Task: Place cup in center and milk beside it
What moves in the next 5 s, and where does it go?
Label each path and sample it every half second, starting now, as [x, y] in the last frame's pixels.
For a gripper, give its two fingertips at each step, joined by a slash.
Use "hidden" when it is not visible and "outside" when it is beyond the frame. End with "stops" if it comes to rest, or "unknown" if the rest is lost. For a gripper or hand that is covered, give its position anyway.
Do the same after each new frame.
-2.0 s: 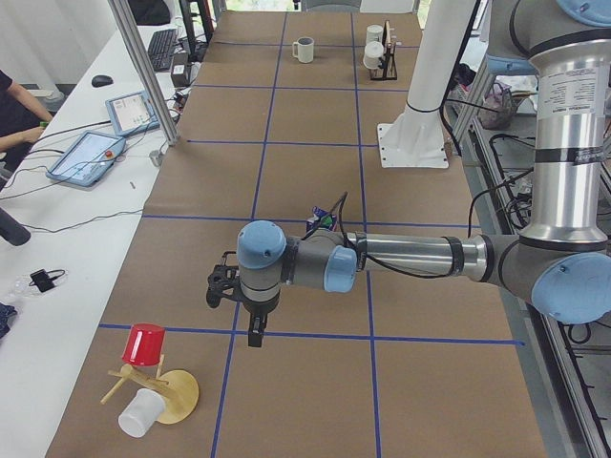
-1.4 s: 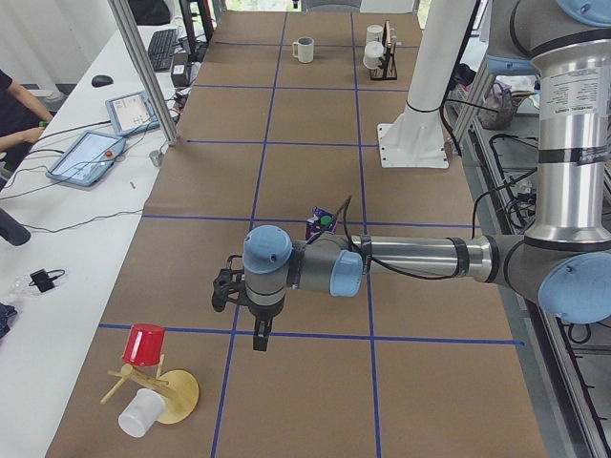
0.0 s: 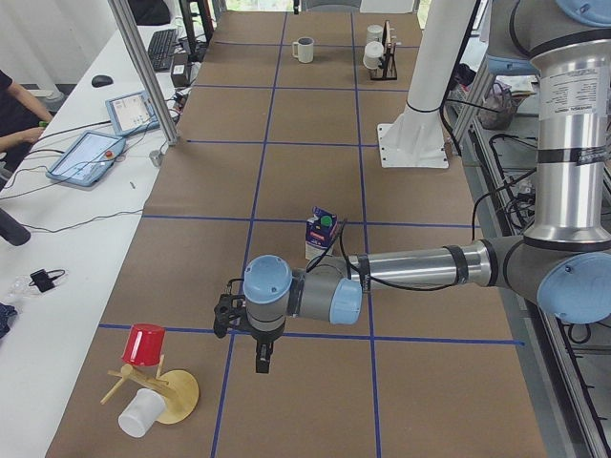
white mug: [304, 50] [304, 50] [304, 50] [301, 53] [290, 63] [280, 74] [271, 89] [268, 112] [269, 123] stops
robot's left gripper: [264, 364]/[269, 328] [265, 350]/[267, 314] [265, 344]/[267, 308] [265, 344]/[268, 308] [266, 345]/[268, 309] [266, 346]/[268, 310] [267, 347]/[269, 310] [268, 347]/[270, 311] [270, 348]/[271, 312] [269, 346]/[271, 310] [264, 285]/[267, 250]
robot's right gripper: [297, 15]/[296, 10] [306, 36]/[303, 30] [310, 43]/[307, 37] [308, 44]/[307, 41] [301, 40]/[301, 40] [283, 53]/[283, 53] [268, 82]/[268, 81] [268, 104]/[268, 103] [269, 116]/[269, 115] [267, 118]/[264, 114] [259, 94]/[257, 85]

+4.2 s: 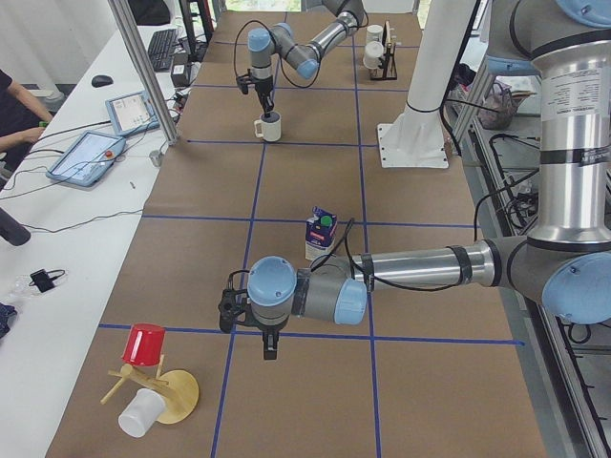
blue and white milk carton: [321, 237] [321, 237] [321, 237] [321, 237] [321, 237] [321, 237] [321, 237] [321, 237] [320, 234] [309, 211] [298, 188]
robot's left gripper: [270, 348]/[271, 312] [266, 331]/[268, 295] [269, 254]/[275, 221] [292, 216]/[299, 188] [313, 211]/[317, 187] [314, 217]/[321, 196] [309, 229]/[319, 208] [308, 233]/[318, 212] [310, 234]/[320, 214] [315, 225]/[320, 213] [293, 184]/[297, 172]
robot's right gripper: [269, 117]/[268, 117] [263, 113]/[260, 105] [260, 78]/[259, 69] [261, 43]/[263, 36] [266, 38]/[269, 32] [267, 39]/[270, 32] [268, 40]/[270, 33] stops

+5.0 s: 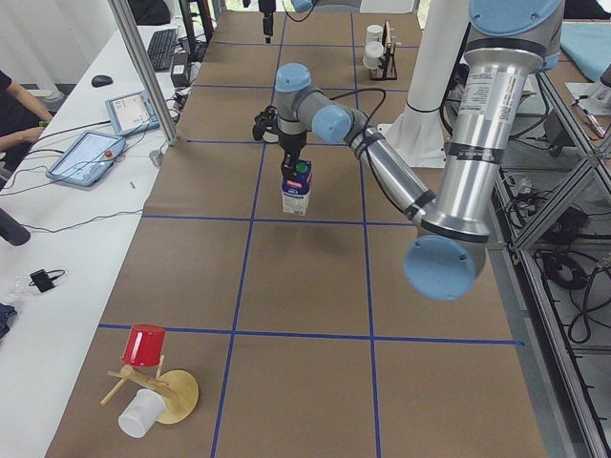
blue and white milk carton: [297, 187] [282, 164] [267, 141] [257, 126] [260, 131] stops
robot's left gripper: [291, 181]/[295, 169] [256, 134]/[258, 126] [244, 114]/[245, 106] [254, 118]/[255, 110] [259, 120]/[260, 113] [261, 122]/[263, 109] [256, 117]/[260, 101] [252, 162]/[255, 143] [244, 228]/[244, 205] [255, 298]/[259, 268] [276, 334]/[276, 299]
robot's right gripper: [270, 44]/[272, 37] [270, 44]/[272, 37] [270, 44]/[272, 37] [270, 44]/[272, 37] [271, 44]/[272, 37] [271, 44]/[273, 37] [271, 44]/[273, 37] [270, 43]/[272, 35] [270, 26]/[272, 17] [280, 17]/[282, 9] [283, 15]/[286, 8]

